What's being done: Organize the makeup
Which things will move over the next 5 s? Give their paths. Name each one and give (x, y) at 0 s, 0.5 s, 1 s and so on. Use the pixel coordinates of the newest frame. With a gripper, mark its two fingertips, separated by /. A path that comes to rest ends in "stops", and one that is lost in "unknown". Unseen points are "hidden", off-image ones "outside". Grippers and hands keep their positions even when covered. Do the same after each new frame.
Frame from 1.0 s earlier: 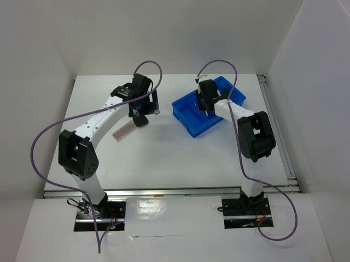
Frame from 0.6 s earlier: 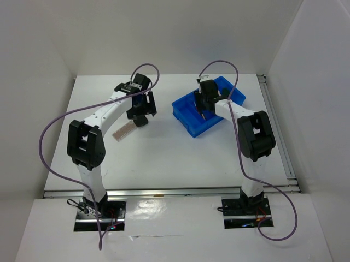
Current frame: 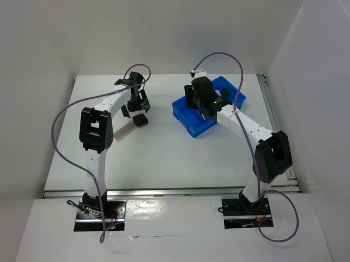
black square compact: (141, 120) (149, 121) (153, 122) (152, 119) (152, 110) (172, 107) (191, 113) (192, 115) (192, 118) stops
robot's left gripper: (130, 117)/(145, 112) (140, 120)/(155, 117) (144, 124)/(160, 123) (147, 123)/(161, 121) (144, 114)/(159, 112) (167, 103)/(182, 105) (183, 112)/(197, 116) (185, 114)/(199, 118) (186, 115)/(200, 120) (176, 102)/(192, 108) (117, 120)/(133, 122)
robot's right gripper: (189, 101)/(199, 100) (192, 108)/(202, 107) (192, 110)/(204, 108) (193, 111)/(204, 109) (193, 108)/(205, 107) (220, 98)/(232, 103) (234, 101)/(245, 107) stops

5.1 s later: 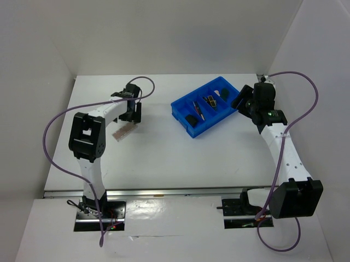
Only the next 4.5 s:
eyeshadow palette: (125, 130) (125, 130) (127, 132) (135, 135) (141, 132) (170, 116) (195, 114) (193, 110) (191, 114) (190, 119)
robot's left gripper: (117, 122)/(133, 123) (117, 124)/(133, 123) (124, 127)/(140, 127) (129, 136)/(145, 136) (135, 135)/(146, 134) (173, 113)/(182, 109) (191, 114)/(199, 108) (188, 111)/(197, 104) (185, 115)/(196, 106) (190, 107)/(206, 100)
robot's right gripper: (233, 102)/(243, 109) (232, 102)/(243, 108) (232, 103)/(242, 109) (231, 104)/(242, 110) (232, 103)/(242, 109) (231, 103)/(241, 109) (234, 103)/(244, 109) (234, 103)/(245, 109) (235, 103)/(246, 109) (234, 103)/(251, 112)

